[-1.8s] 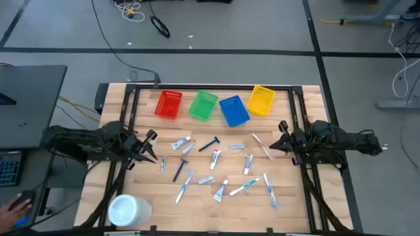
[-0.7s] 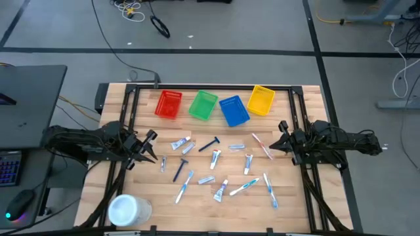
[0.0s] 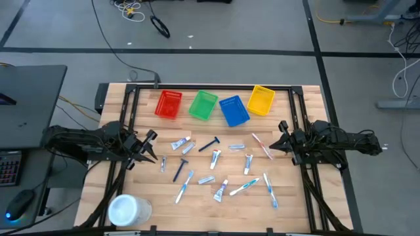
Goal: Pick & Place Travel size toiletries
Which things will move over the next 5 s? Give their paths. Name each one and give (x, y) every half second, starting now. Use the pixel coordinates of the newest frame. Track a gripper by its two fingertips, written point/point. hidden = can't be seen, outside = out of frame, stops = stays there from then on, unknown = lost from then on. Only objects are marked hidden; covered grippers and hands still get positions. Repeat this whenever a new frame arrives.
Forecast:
robot's left gripper: (157, 160)/(155, 163) (157, 160)/(155, 163) (157, 160)/(155, 163) (158, 159)/(155, 161) (164, 147)/(162, 150) (167, 137)/(165, 143) (170, 129)/(170, 135) (176, 130)/(177, 136) (173, 138)/(175, 143) (172, 140)/(174, 145) (174, 141)/(176, 147)
robot's right gripper: (270, 147)/(270, 147) (270, 147)/(270, 147) (270, 147)/(270, 147) (270, 147)/(270, 147) (270, 145)/(270, 145) (272, 143)/(272, 143) (274, 118)/(274, 117) (260, 118)/(261, 112) (245, 126)/(247, 120) (235, 124)/(236, 118) (231, 123)/(233, 117)

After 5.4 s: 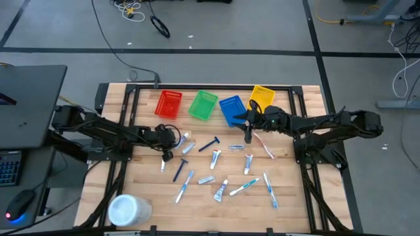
white and purple toothpaste tube: (180, 141) (178, 139) (175, 127) (171, 115) (168, 103) hidden hidden hidden (168, 107) stops
robot's left gripper: (175, 144)/(175, 145) (175, 143)/(175, 144) (173, 128)/(173, 128) (169, 110)/(169, 111) (165, 108)/(166, 109) (166, 110)/(167, 111) (166, 111)/(167, 112) (165, 108)/(168, 111) (170, 116)/(172, 119) (170, 133)/(173, 137) (165, 147)/(169, 151)

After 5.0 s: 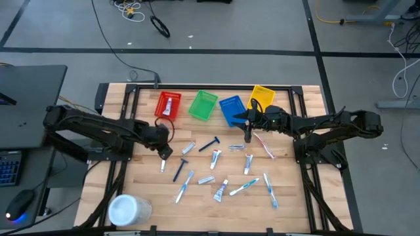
robot's left gripper: (165, 147)/(169, 151) (161, 155)/(166, 158) (160, 159)/(166, 162) (161, 160)/(164, 161) (166, 153)/(168, 155) (178, 139)/(180, 140) (188, 113)/(190, 115) (199, 101)/(200, 103) (202, 98)/(203, 100) (204, 102)/(205, 103) (205, 102)/(207, 104)
robot's right gripper: (231, 123)/(233, 116) (231, 123)/(233, 117) (231, 123)/(233, 117) (232, 125)/(234, 119) (229, 131)/(230, 124) (227, 140)/(228, 134) stops

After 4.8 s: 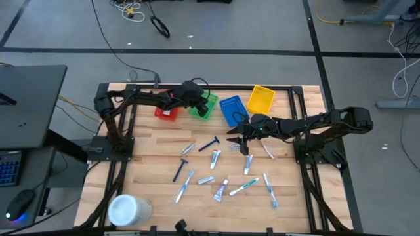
robot's left gripper: (205, 100)/(207, 102) (205, 103)/(207, 105) (203, 104)/(206, 107) (202, 97)/(205, 101) (196, 102)/(198, 106) (191, 115)/(193, 120) (182, 122)/(184, 127) stops
robot's right gripper: (227, 140)/(227, 134) (227, 140)/(227, 134) (227, 140)/(227, 134) (226, 140)/(227, 133) (224, 140)/(225, 132) (222, 142)/(222, 133) (213, 143)/(213, 134) (207, 147)/(207, 139) (211, 147)/(210, 140) (214, 145)/(214, 141) (214, 144)/(214, 142)

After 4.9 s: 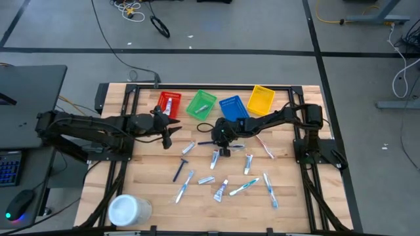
dark blue razor: (209, 142) (217, 129) (224, 116) (230, 106) (231, 109) (233, 112) stops
robot's right gripper: (214, 144)/(214, 142) (217, 135)/(218, 134) (235, 112)/(236, 111) (236, 115)/(237, 114) (235, 115)/(236, 114) (235, 117)/(237, 114) (233, 118)/(235, 115) (236, 120)/(238, 116) (253, 132)/(255, 127) (263, 143)/(269, 136) (262, 149)/(268, 144)

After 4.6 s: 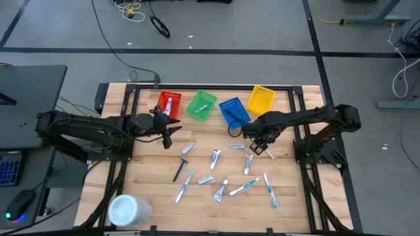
pink and white toothbrush: (264, 146) (264, 146) (264, 146) (265, 135) (267, 122) (266, 108) (263, 96) (260, 98) stops
robot's right gripper: (264, 145)/(270, 139) (263, 149)/(269, 144) (264, 149)/(266, 147) (263, 144)/(264, 144) (265, 123)/(266, 122) (261, 97)/(262, 97) (262, 99)/(263, 99) (258, 99)/(262, 98) (253, 98)/(257, 96) (242, 133)/(243, 129) (244, 147)/(245, 143)

